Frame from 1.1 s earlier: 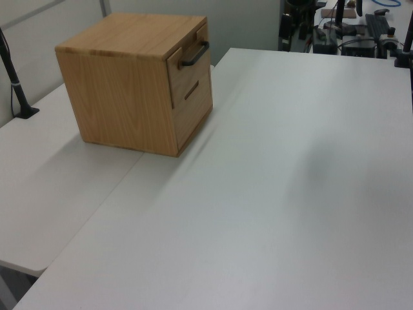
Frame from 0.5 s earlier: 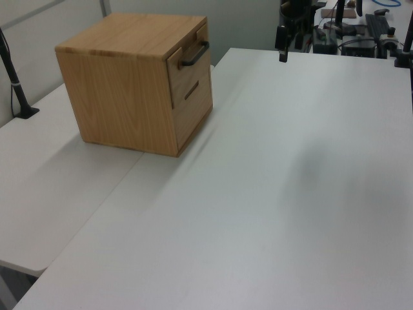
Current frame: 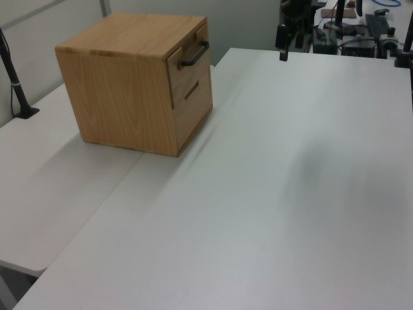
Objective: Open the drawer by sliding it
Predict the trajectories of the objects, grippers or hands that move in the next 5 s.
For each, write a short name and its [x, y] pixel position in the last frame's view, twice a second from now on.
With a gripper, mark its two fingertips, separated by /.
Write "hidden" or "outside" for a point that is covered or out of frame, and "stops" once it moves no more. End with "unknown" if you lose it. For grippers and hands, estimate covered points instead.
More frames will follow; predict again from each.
wooden drawer with black handle: [162, 63] [162, 63] [162, 63] [162, 63] [162, 63] [162, 63] [163, 63] [175, 64] [200, 67] [216, 68] [224, 69]
gripper: [298, 48]/[284, 60] [299, 47]/[283, 59] [279, 44]/[256, 45] [243, 51]/[221, 38] [223, 54]/[204, 38] [209, 62]/[198, 52] [204, 58]/[199, 54] [213, 58]/[210, 55] [244, 59]/[240, 57] [264, 60]/[260, 58] [276, 53]/[265, 47]

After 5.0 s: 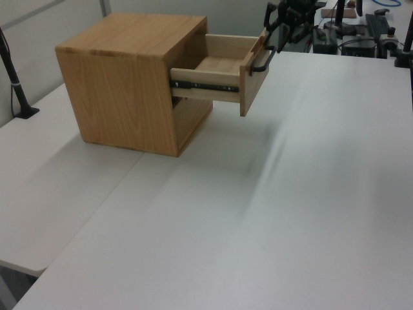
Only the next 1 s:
gripper: [276, 53]/[265, 46] [302, 46]/[278, 41] [312, 46]/[303, 63]

